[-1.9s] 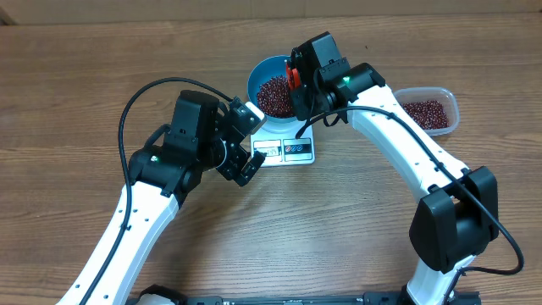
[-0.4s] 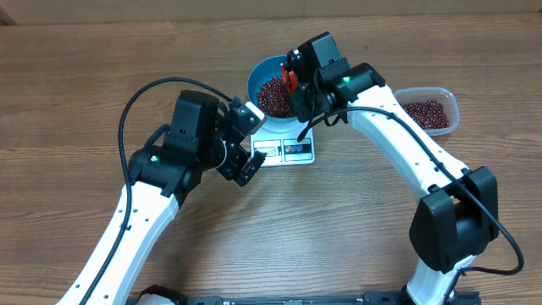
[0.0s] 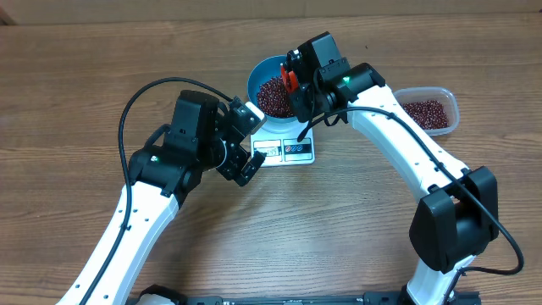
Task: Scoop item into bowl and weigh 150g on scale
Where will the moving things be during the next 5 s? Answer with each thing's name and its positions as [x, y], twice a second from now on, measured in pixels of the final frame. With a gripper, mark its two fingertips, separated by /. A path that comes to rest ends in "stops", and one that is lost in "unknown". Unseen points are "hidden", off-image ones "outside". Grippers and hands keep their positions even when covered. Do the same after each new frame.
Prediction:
red scoop with blue handle tip: [294, 81] [295, 82] [296, 83] [296, 82] [299, 81] [308, 75] [345, 64] [432, 72] [449, 92] [445, 99] [435, 100]
robot's right gripper: [301, 102]/[301, 102] [304, 100]/[304, 100] [305, 100]/[305, 100] [302, 101]/[302, 101] [305, 101]/[305, 101] [309, 98]/[309, 98] [350, 80]/[350, 80] [441, 94]/[441, 94] [440, 120]/[440, 120] stops

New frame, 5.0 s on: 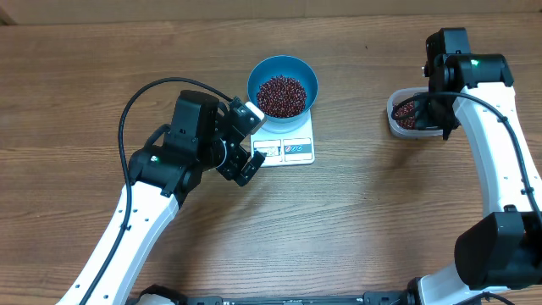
red scoop with blue handle tip: [435, 100] [401, 57] [309, 66] [297, 76] [296, 79] [296, 80] [295, 84] [291, 87] [287, 88] [292, 87] [300, 82]
robot's right gripper: [438, 123]/[438, 123] [397, 86]/[397, 86] [315, 90]/[315, 90] [303, 97]/[303, 97] [305, 99]/[305, 99] [305, 95]/[305, 95] [305, 101]/[305, 101] [297, 108]/[297, 108] [295, 108]/[295, 108] [298, 107]/[298, 107] [310, 101]/[310, 101]

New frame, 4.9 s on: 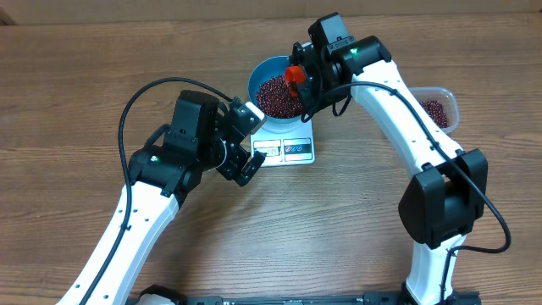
red scoop with blue handle tip: [301, 82] [296, 83] [295, 84] [298, 85] [306, 83] [318, 75] [362, 68] [367, 62] [328, 64] [307, 67] [345, 71]
robot's right gripper: [307, 102]/[307, 102] [307, 104]/[307, 104] [303, 106]/[303, 106] [303, 106]/[303, 106] [308, 104]/[308, 104] [324, 94]/[324, 94] [366, 94]/[366, 94] [378, 90]/[378, 90] [322, 87]/[322, 87] [312, 90]/[312, 90] [336, 96]/[336, 96]

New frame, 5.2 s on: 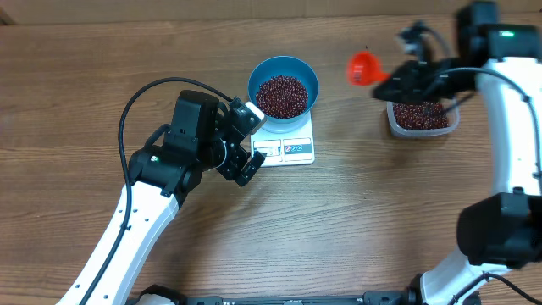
red scoop with blue handle tip: [372, 72] [431, 91] [436, 101] [424, 83] [357, 53] [306, 67] [295, 84] [295, 89] [291, 90] [287, 93] [283, 95]
robot's right gripper: [382, 95]/[382, 95] [437, 120]/[437, 120] [436, 123]/[436, 123] [434, 122]/[434, 122] [354, 70]/[354, 70] [306, 85]/[306, 85] [304, 104]/[304, 104] [305, 105]/[305, 105] [301, 109]/[301, 109] [297, 110]/[297, 110] [294, 113]/[294, 113]

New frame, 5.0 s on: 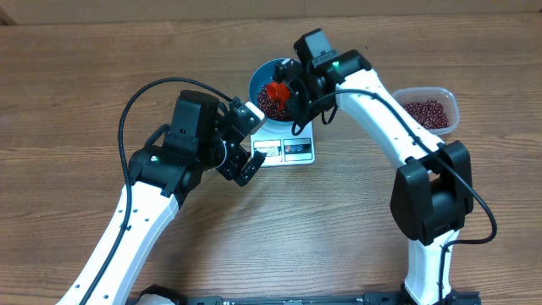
red scoop with blue handle tip: [283, 95] [295, 81] [302, 80] [303, 78] [303, 75] [300, 77] [299, 82] [310, 83] [312, 79] [373, 72] [418, 76]
robot's right gripper: [294, 113]/[294, 113] [304, 98]/[304, 98] [311, 97]/[311, 97] [312, 99]/[312, 99] [316, 95]/[316, 95] [317, 93]/[317, 93] [306, 101]/[306, 101] [318, 101]/[318, 101] [318, 98]/[318, 98] [379, 90]/[379, 90] [438, 113]/[438, 113]

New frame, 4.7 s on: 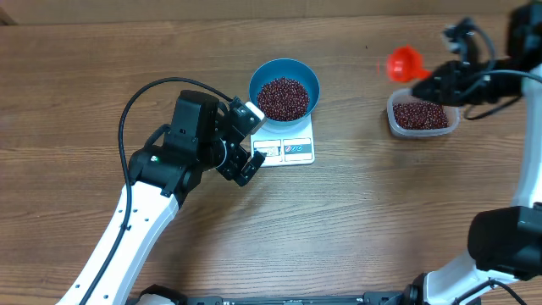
red scoop with blue handle tip: [412, 69] [423, 81] [434, 92] [425, 103] [410, 119] [407, 123] stops
robot's right gripper: [417, 94]/[417, 94] [435, 132]/[435, 132] [437, 122]/[437, 122] [415, 116]/[415, 116] [400, 113]/[415, 133] [433, 101]/[457, 129] [441, 138]/[484, 156] [445, 160]/[494, 175] [412, 146]/[464, 141] [383, 161]/[430, 151] [377, 172]/[422, 162]

